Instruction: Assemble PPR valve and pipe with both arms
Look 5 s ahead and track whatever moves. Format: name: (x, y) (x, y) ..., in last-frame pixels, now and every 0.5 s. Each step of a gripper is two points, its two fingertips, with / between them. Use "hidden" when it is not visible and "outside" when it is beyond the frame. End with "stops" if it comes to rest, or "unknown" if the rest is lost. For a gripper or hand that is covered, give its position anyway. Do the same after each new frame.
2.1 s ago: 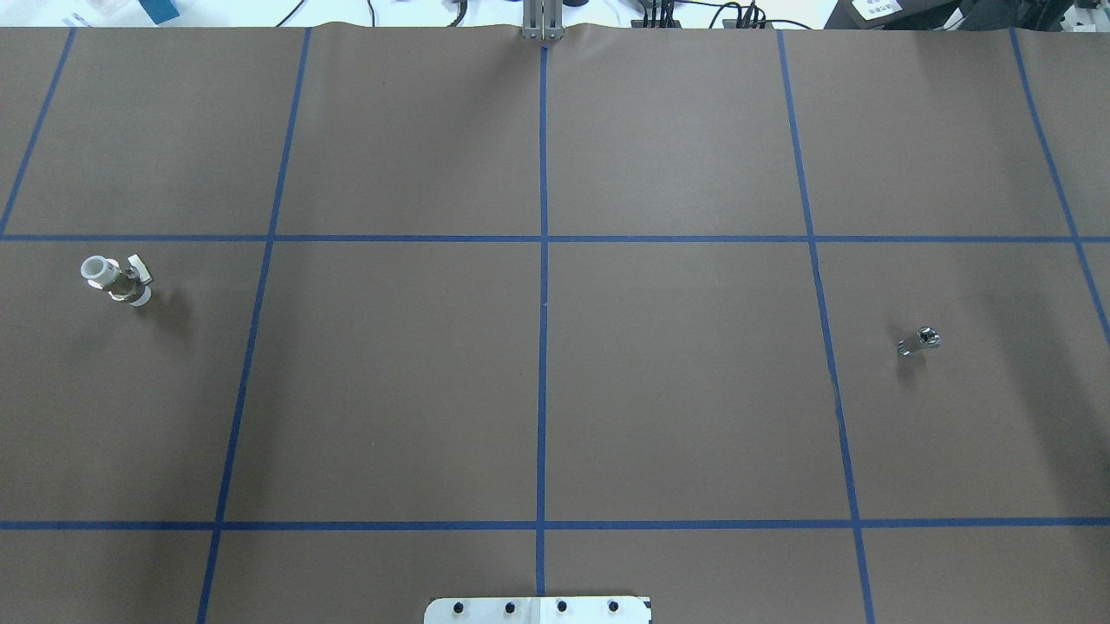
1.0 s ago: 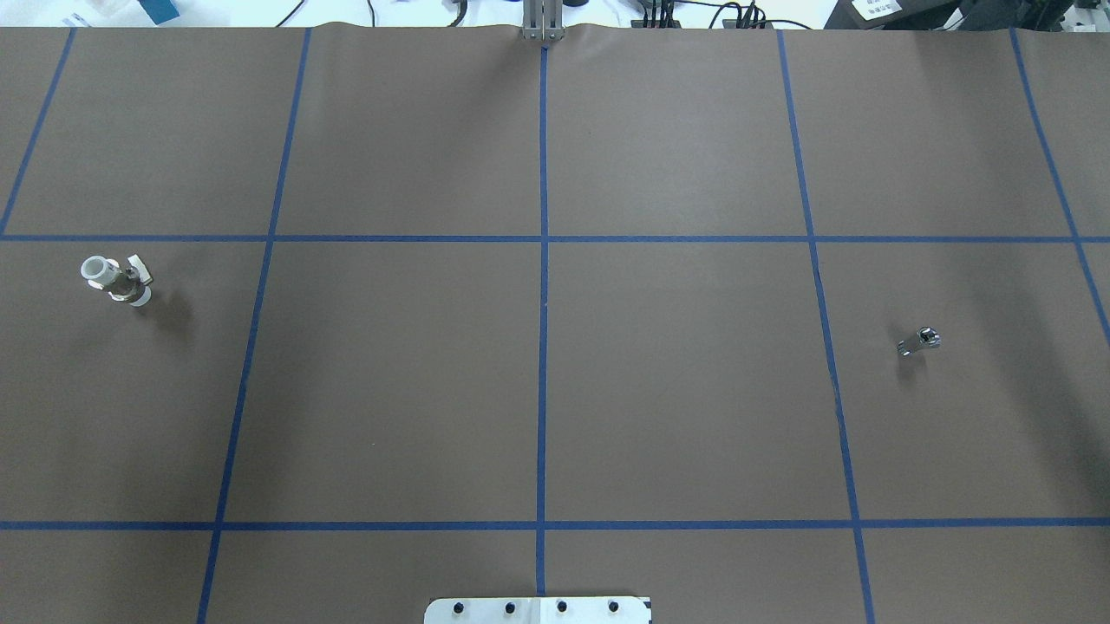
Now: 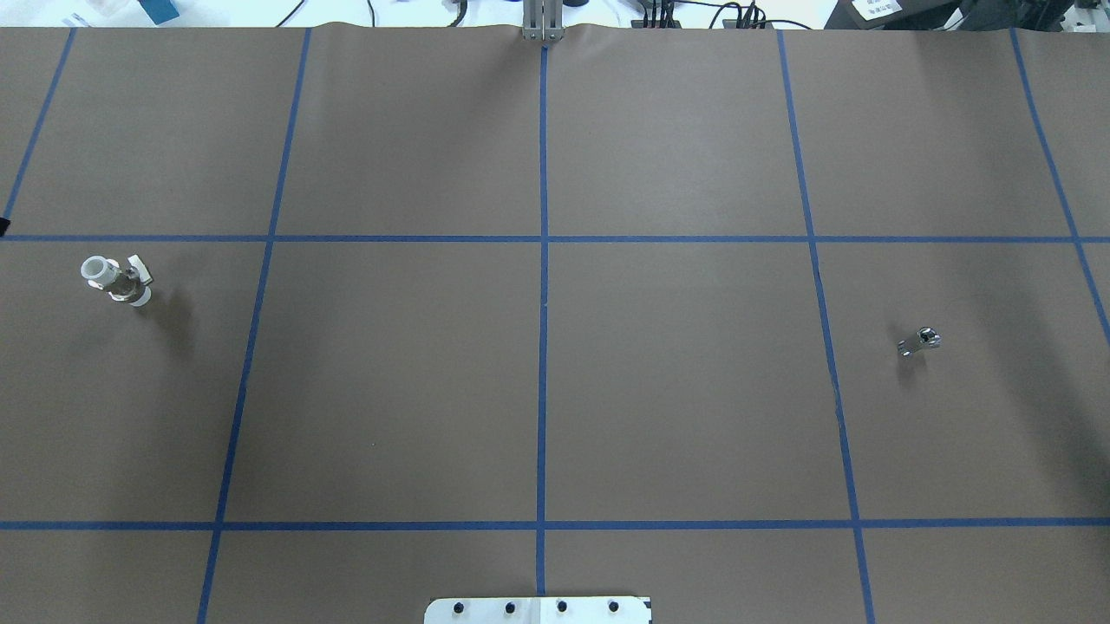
white PPR valve: (118, 281) (118, 281) (118, 281) (119, 280) (132, 273) (197, 249) (320, 244) (467, 273) (550, 285) stops
robot's left gripper: outside/(5, 230) (68, 251)/(121, 275) (84, 268)/(138, 292) (87, 270)/(138, 293) (113, 273)/(138, 284) (168, 238)/(195, 246) (300, 237)/(330, 237) (464, 279)/(495, 275) (543, 284)/(574, 280) (531, 288)/(562, 285) (524, 288)/(570, 284)

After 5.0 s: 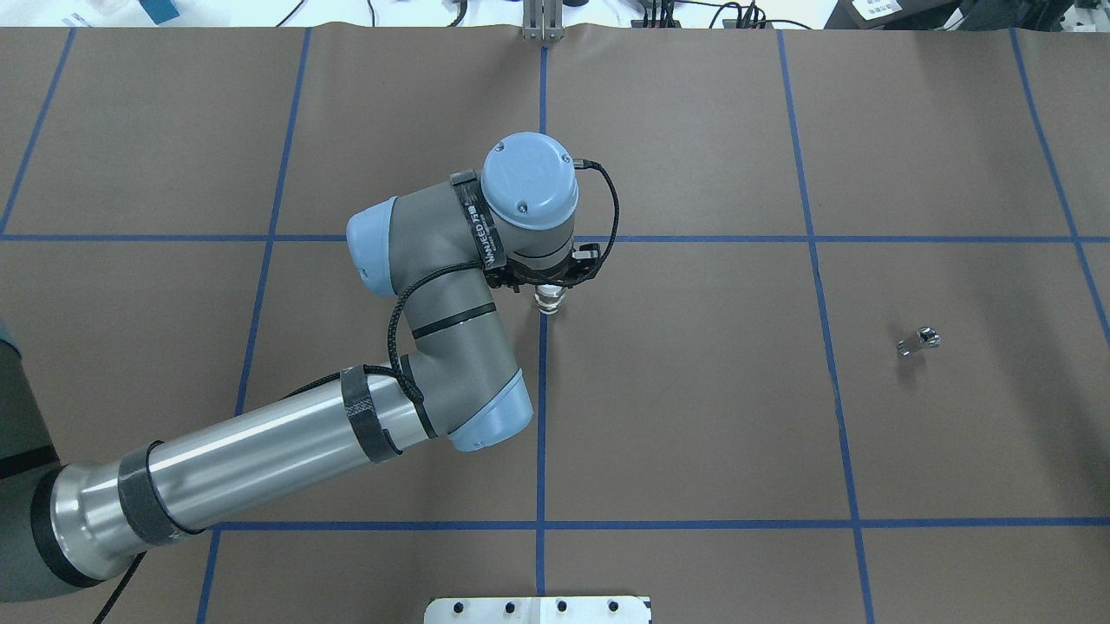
robot's left gripper: (526, 288)/(567, 285) (499, 263)/(569, 266) (296, 204)/(368, 226) outside/(25, 153) outside outside outside stops
robot's right gripper: outside outside outside outside (1077, 274)/outside (984, 309)/(1053, 311) (928, 322)/(996, 325) (904, 325)/(960, 326) (897, 340)/(948, 340) (900, 344)/(945, 343) (910, 343)/(931, 343)

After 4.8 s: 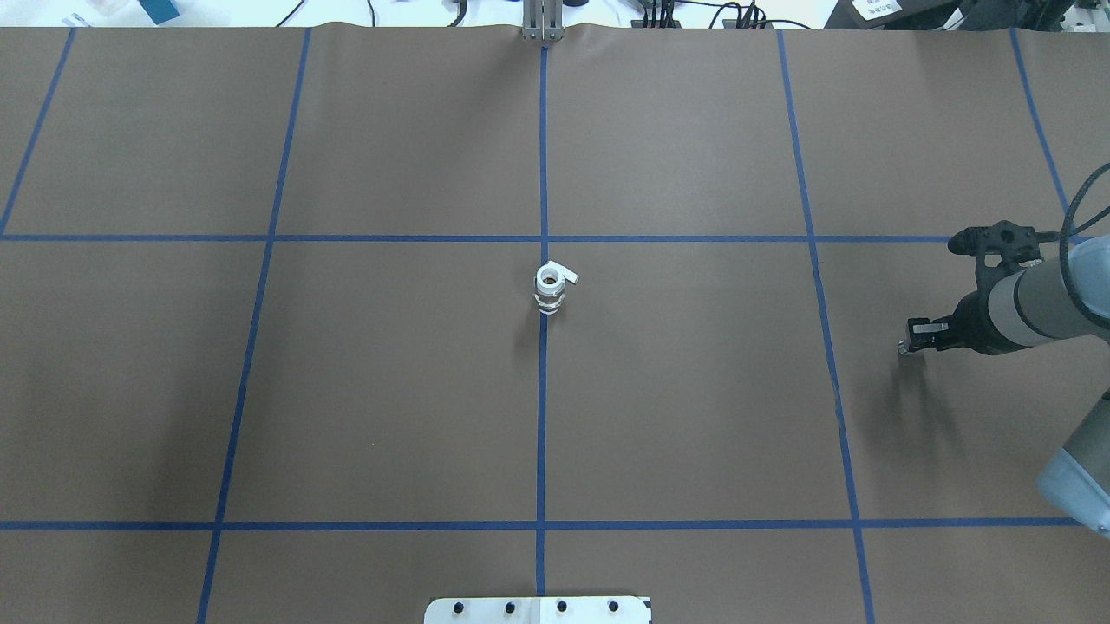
small chrome pipe fitting: (919, 341) (912, 335) (884, 291) (808, 239) (704, 208) hidden hidden hidden hidden hidden hidden
robot's right gripper: (905, 344)/(939, 343) (906, 339)/(924, 339) (886, 302)/(906, 303) (797, 237)/(819, 239) (694, 210)/(716, 214) (578, 194)/(598, 201) (527, 235)/(546, 242) (534, 258)/(552, 265) stops

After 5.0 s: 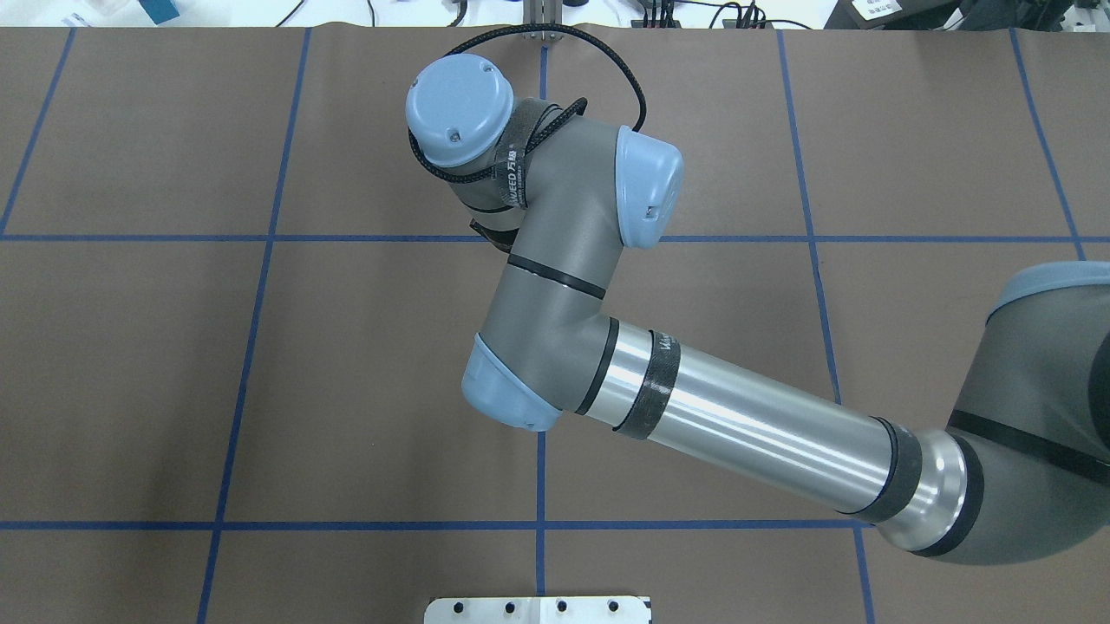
robot's right gripper: (536, 264)/(554, 270) (536, 267)/(554, 274) (531, 266)/(560, 276) (508, 239)/(574, 261) (598, 131)/(672, 149) (848, 55)/(929, 53) (1086, 92)/outside outside outside outside outside

